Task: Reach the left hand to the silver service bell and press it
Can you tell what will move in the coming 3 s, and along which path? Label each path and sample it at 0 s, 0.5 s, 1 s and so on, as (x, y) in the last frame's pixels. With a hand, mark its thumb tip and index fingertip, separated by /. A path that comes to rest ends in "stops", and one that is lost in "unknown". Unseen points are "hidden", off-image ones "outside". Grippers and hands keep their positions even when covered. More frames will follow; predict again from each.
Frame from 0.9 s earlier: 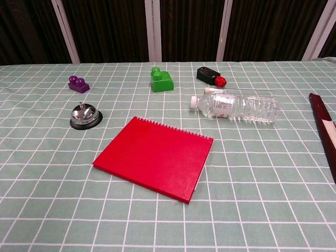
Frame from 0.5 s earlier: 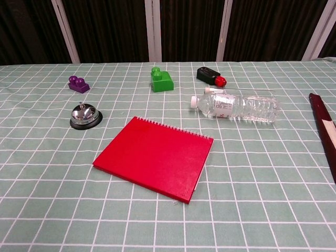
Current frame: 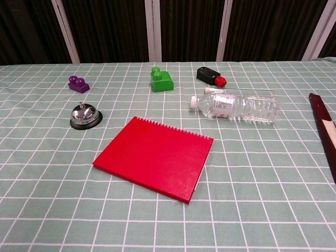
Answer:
left robot hand: outside outside (32, 131)/(65, 83) (61, 140)/(90, 96) (62, 149)/(89, 103) (71, 115)/(94, 71) (6, 99)/(34, 57)

